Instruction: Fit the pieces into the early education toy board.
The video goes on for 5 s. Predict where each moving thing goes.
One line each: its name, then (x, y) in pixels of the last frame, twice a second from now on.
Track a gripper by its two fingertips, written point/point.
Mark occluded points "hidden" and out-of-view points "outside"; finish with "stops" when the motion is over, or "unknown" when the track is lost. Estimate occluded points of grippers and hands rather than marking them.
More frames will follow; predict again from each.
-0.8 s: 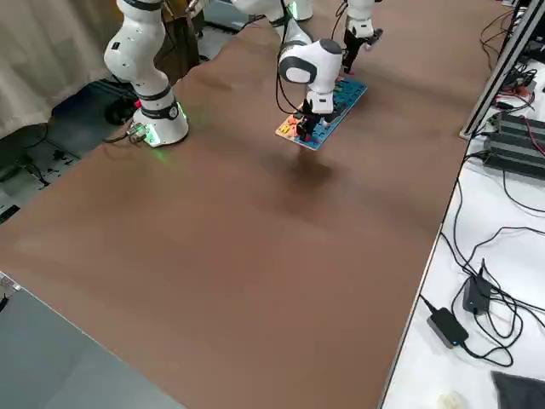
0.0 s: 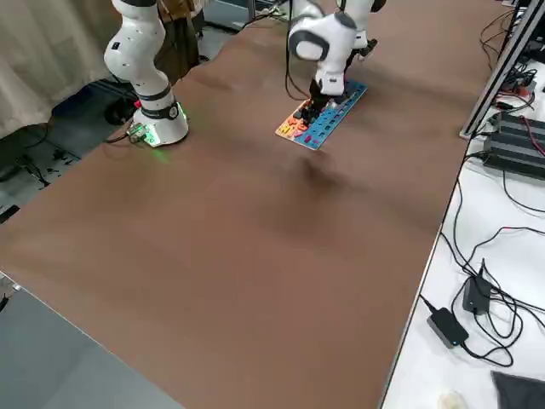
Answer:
small dark puzzle piece: (306, 124) (317, 113) (321, 107) (321, 103) (320, 99) (318, 103) (314, 112) stops
left gripper: (304, 124)/(308, 121) (316, 115)/(319, 111) (320, 109)/(323, 104) (319, 105)/(323, 101) (319, 101)/(323, 98) (316, 105)/(321, 101) (312, 113)/(317, 109) (307, 107)/(319, 100) (302, 98)/(322, 86) (300, 86)/(325, 70) (303, 71)/(329, 53)

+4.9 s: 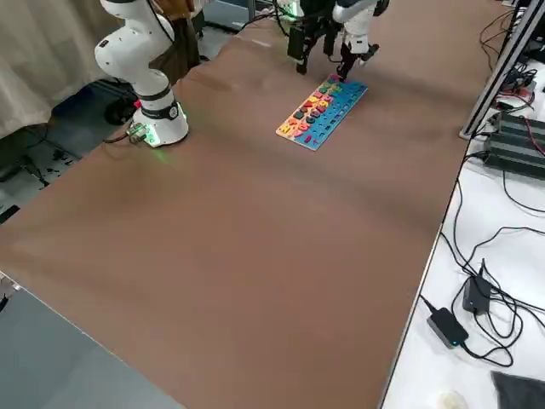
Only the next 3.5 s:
left gripper: (301, 73)/(328, 55) (308, 64)/(334, 45) (315, 54)/(340, 34) (318, 53)/(342, 33) (319, 54)/(343, 33) (321, 54)/(344, 34) (324, 51)/(346, 31) (327, 47)/(347, 26)

